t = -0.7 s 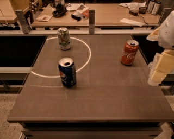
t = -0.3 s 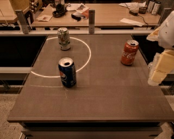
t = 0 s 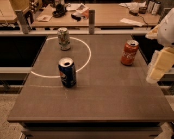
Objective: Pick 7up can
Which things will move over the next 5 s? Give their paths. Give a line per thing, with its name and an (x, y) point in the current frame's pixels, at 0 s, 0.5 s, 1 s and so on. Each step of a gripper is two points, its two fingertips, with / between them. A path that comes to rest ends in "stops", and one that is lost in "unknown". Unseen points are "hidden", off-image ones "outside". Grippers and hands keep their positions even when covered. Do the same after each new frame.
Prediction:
robot gripper: (151, 81)/(147, 36) (139, 72)/(141, 33) (126, 63)/(136, 30) (118, 57)/(131, 27) (111, 50)/(126, 22) (105, 46)/(122, 19) (101, 45)/(120, 19) (93, 45)/(115, 20) (83, 44)/(104, 24) (76, 45)/(95, 27) (73, 46)/(91, 28)

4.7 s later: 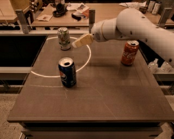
green and white 7up can: (64, 39) (64, 39) (64, 39) (64, 39) (64, 39) (64, 39) (64, 39) (64, 39) (62, 40) (63, 37) (64, 29)
robot gripper: (74, 45)/(92, 27) (72, 46)/(90, 29) (71, 48)/(88, 31) (69, 49)/(85, 32) (65, 49)/(80, 31) (62, 49)/(77, 31) (61, 48)/(74, 30) (57, 47)/(70, 31) (56, 44)/(62, 35) (58, 41)/(64, 33) (59, 32)/(65, 24)

